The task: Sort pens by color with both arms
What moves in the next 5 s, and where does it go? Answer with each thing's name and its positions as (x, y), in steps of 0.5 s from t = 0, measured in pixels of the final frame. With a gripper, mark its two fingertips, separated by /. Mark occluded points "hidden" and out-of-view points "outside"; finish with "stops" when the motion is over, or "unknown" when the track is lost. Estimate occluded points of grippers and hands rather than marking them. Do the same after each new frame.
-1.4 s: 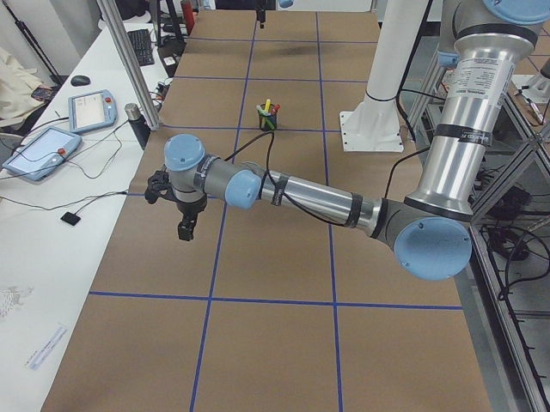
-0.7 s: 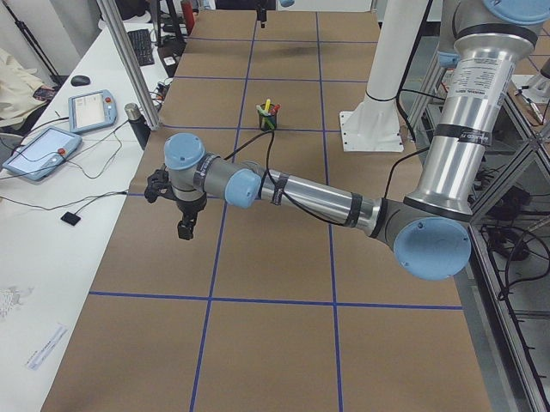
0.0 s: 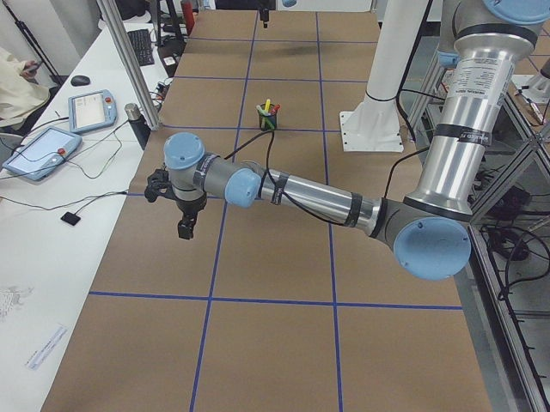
robot's left gripper: (190, 236)/(200, 210) (190, 235)/(200, 209) (192, 229)/(201, 203) (203, 199)/(209, 175) (215, 182)/(219, 159) (216, 182)/(220, 159) (219, 192)/(225, 169) (220, 196)/(227, 173) (222, 202)/(229, 179) stops
robot's right gripper: (266, 29)/(262, 22) (266, 30)/(263, 23) (266, 30)/(263, 23) (266, 30)/(263, 23) (265, 33)/(264, 27) (265, 38)/(264, 32) (264, 47)/(264, 41) (264, 57)/(264, 52) (264, 73)/(265, 67) (266, 88)/(268, 81) (266, 98)/(268, 89)

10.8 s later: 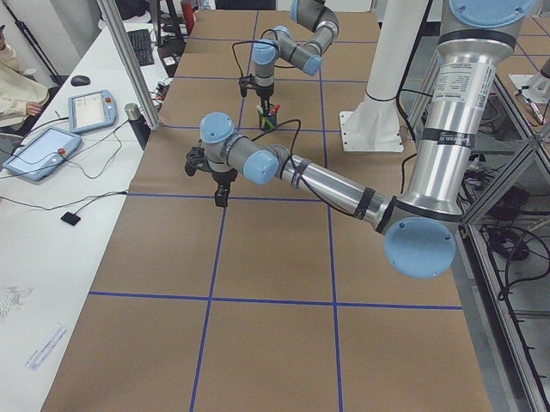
blue pen: (269, 118) (269, 118) (269, 117) (269, 116) (269, 111) (268, 102) (261, 93) (250, 81) (243, 81) (237, 80) (231, 81)
robot's right gripper: (266, 117)/(265, 112) (266, 116)/(265, 112) (265, 115)/(265, 112) (265, 114)/(265, 112) (265, 106)/(264, 103) (263, 96)/(263, 93) (257, 86)/(257, 84) (245, 71)/(245, 69) (236, 68)/(236, 66) (232, 69)/(232, 66) (231, 74)/(231, 72)

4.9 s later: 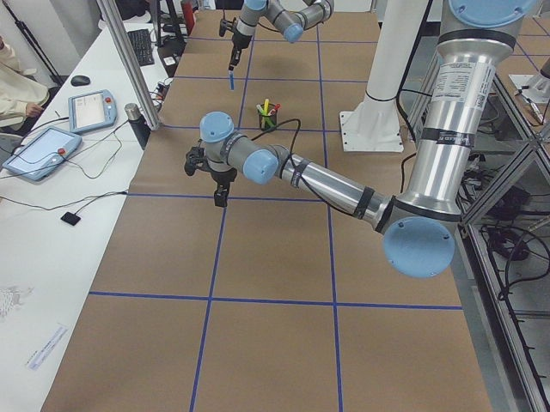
blue pen: (231, 80) (230, 87) (230, 94) (230, 100) (229, 98) (226, 93) (228, 94) (231, 96) (233, 98) (235, 99) (237, 107)
robot's right gripper: (231, 72)/(231, 70) (231, 79)/(231, 77) (235, 87)/(236, 86) (236, 93)/(237, 92) (235, 92)/(236, 91) (234, 87)/(235, 86) (233, 84)/(234, 84) (238, 88)/(239, 88) (242, 92)/(243, 91) stops

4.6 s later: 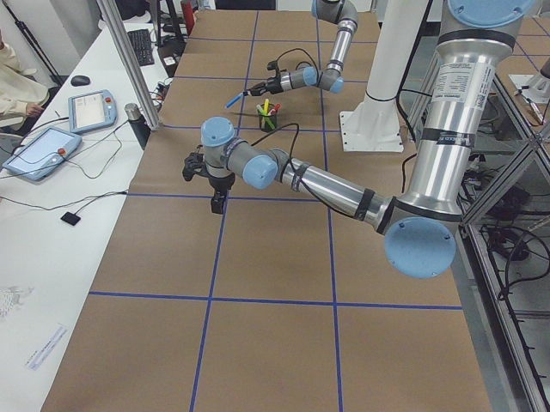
blue pen: (235, 100) (237, 110) (239, 120) hidden hidden hidden hidden (239, 120) stops
robot's left gripper: (220, 213)/(228, 190) (220, 212)/(228, 190) (218, 209)/(226, 187) (210, 192)/(218, 171) (203, 163)/(208, 142) (222, 131)/(222, 111) (245, 117)/(241, 99) (256, 109)/(252, 92) (269, 111)/(265, 95) (281, 113)/(277, 100) (282, 113)/(279, 103)
robot's right gripper: (243, 95)/(244, 94) (243, 96)/(245, 92) (238, 92)/(240, 87) (225, 77)/(227, 71) (227, 57)/(229, 50) (242, 51)/(243, 42) (252, 52)/(251, 42) stops

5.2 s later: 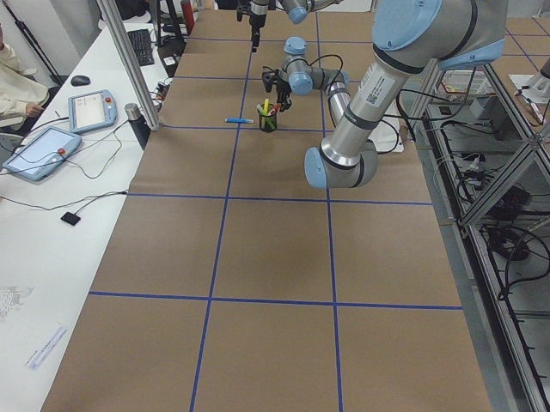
red and white marker: (271, 116) (271, 116) (271, 116) (270, 115) (270, 114) (269, 113) (265, 106) (261, 98) (256, 91) (246, 99) (235, 107)
robot's left gripper: (281, 112)/(279, 104) (280, 112)/(278, 105) (279, 111)/(278, 106) (279, 110)/(278, 107) (278, 109)/(277, 106) (278, 103)/(277, 100) (282, 94)/(281, 92) (280, 86)/(280, 83) (267, 84)/(266, 81) (250, 91)/(249, 88) (238, 103)/(237, 100)

